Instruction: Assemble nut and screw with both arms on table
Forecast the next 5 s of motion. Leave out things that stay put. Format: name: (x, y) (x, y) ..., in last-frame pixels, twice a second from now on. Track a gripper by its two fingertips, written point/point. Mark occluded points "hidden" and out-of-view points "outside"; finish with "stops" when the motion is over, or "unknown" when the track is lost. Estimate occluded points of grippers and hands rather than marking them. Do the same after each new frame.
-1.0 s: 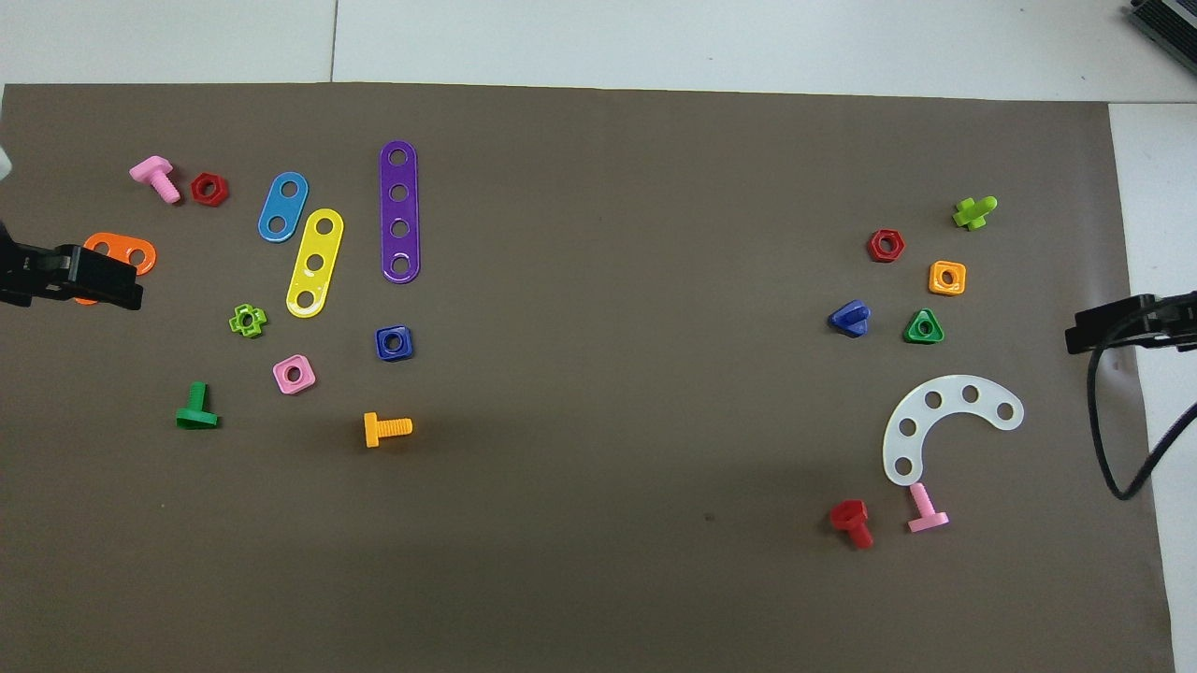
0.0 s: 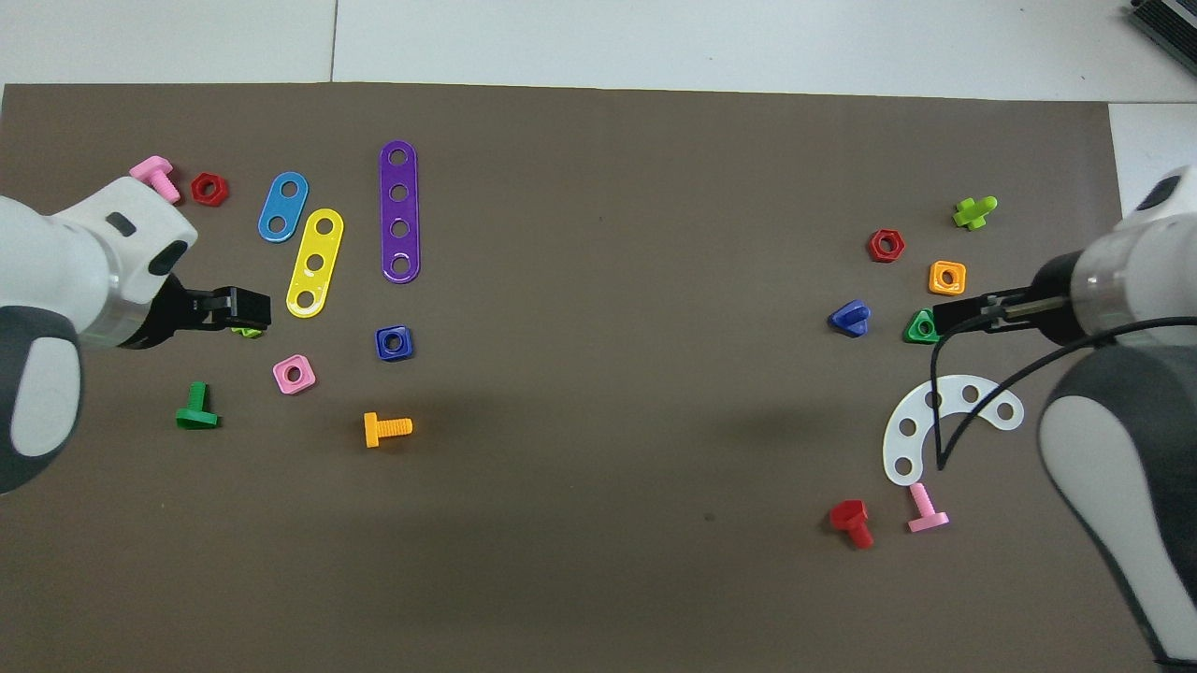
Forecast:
blue square nut: (395, 344) (395, 344) (395, 344) (394, 343) (391, 341) (388, 331) (385, 303) (393, 284) (420, 272) (458, 266) (513, 274)
blue triangular-head screw: (849, 318) (849, 318) (849, 317) (847, 312) (834, 303) (825, 295) hidden hidden hidden hidden hidden
robot's left gripper: (259, 316)/(171, 323) (340, 295)/(268, 305) (391, 300)/(330, 312) (415, 319)/(363, 328) (409, 337)/(374, 343) (403, 321)/(371, 326) (398, 294)/(365, 300) (406, 276)/(372, 282) (434, 260)/(400, 268) (475, 252)/(442, 262) (560, 258)/(527, 268)
robot's right gripper: (1026, 308)/(940, 319) (899, 296)/(832, 313) (873, 309)/(832, 323) (871, 316)/(841, 325) (861, 316)/(849, 320) (794, 287)/(781, 290) (667, 293)/(652, 294) (598, 293)/(584, 293) (583, 297)/(563, 297) (618, 289)/(552, 290) (736, 252)/(662, 248)

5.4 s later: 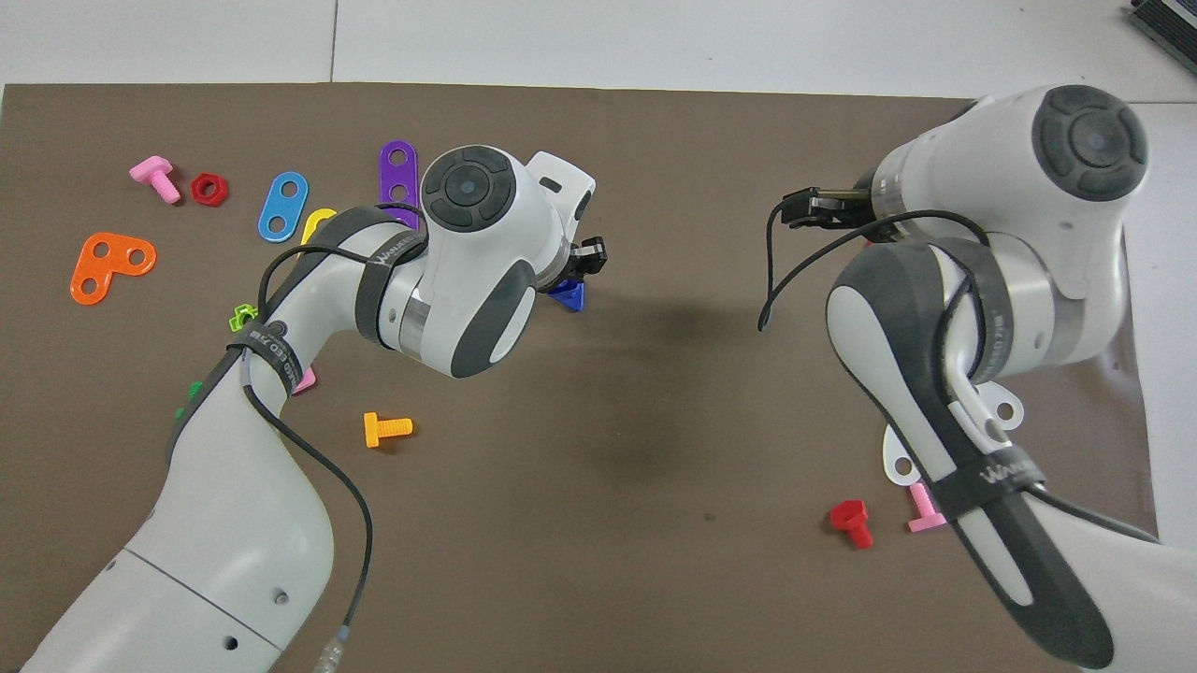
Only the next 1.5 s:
robot's left gripper: (576, 270)/(544, 280) (585, 282)/(554, 290) (579, 285)/(546, 293) (553, 250)/(487, 267)
robot's right gripper: (872, 224)/(796, 218) (1044, 262)/(955, 243) (1172, 331)/(1069, 321) (1172, 332)/(1070, 325)

